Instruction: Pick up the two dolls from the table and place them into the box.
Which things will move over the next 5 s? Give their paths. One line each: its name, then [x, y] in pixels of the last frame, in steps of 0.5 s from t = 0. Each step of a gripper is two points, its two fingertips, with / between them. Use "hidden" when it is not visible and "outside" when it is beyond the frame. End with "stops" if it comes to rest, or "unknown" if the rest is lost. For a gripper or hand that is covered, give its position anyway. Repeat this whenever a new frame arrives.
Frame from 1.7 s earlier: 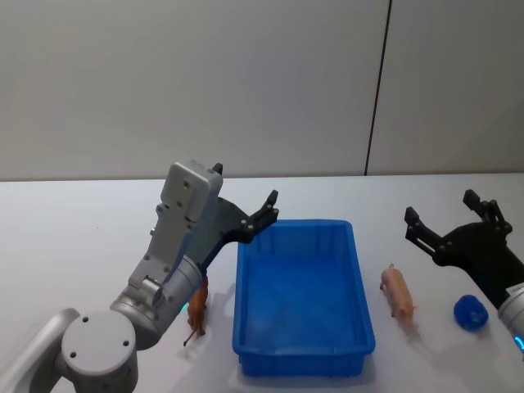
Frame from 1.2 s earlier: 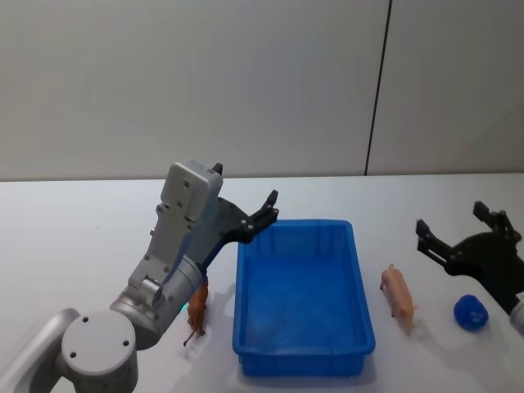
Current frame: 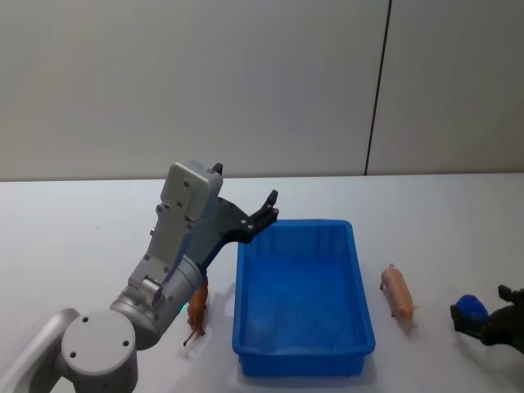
blue toy figure: [471, 313] [471, 313] [466, 307] [449, 275] [403, 254] [344, 268] [323, 284] [313, 299] [303, 314] stops
robot's right gripper: [454, 312]/[499, 292] [452, 328]/[490, 312] [455, 322]/[476, 314] [442, 285]/[459, 276] [400, 262]/[413, 253] [335, 275]/[344, 265] [308, 290]/[331, 263] [332, 288]/[366, 252] [369, 293]/[406, 262] [387, 311]/[424, 283] [387, 320]/[419, 297]

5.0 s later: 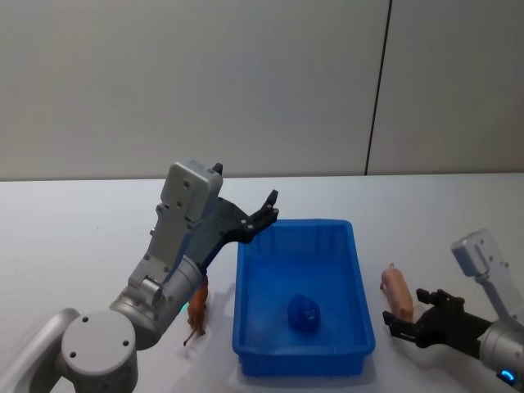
blue toy figure: [303, 314] [303, 314] [303, 314] [303, 314] [298, 319] [276, 339] stops
pink toy pig: [397, 295] [386, 270] [374, 244] [356, 227] [313, 246] [287, 273] stops
robot's left gripper: [220, 165]/[272, 192] [220, 165]/[272, 192] [220, 165]/[272, 192] [220, 165]/[272, 192] [220, 165]/[272, 192] [220, 165]/[272, 192] [220, 165]/[272, 192] [216, 168]/[268, 195] [176, 208]/[229, 228] [146, 258]/[199, 275] [148, 282]/[197, 300]
robot's right gripper: [387, 320]/[419, 297] [389, 314]/[404, 303] [389, 279]/[403, 269] [354, 244]/[368, 232] [318, 255]/[336, 237] [320, 261]/[354, 229] [363, 268]/[400, 236] [389, 278]/[428, 247] [397, 281]/[435, 250] stops

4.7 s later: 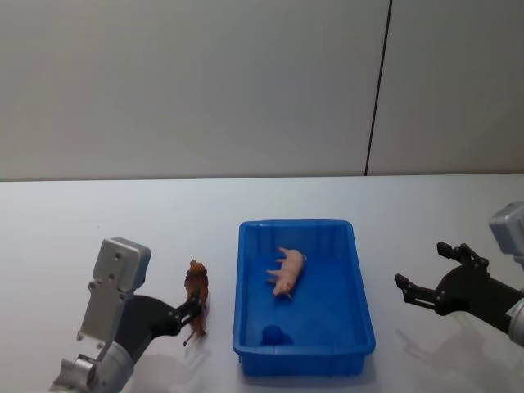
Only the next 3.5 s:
brown toy lion: [196, 296] [196, 296] [197, 293] [198, 290] [198, 269] [217, 227] [265, 236] [296, 278]
robot's left gripper: [143, 272]/[194, 288] [153, 286]/[201, 304] [164, 291]/[208, 310] [181, 298]/[205, 309] [188, 283]/[201, 289] [197, 227]/[210, 234] [259, 215]/[273, 223] [284, 210]/[314, 229]

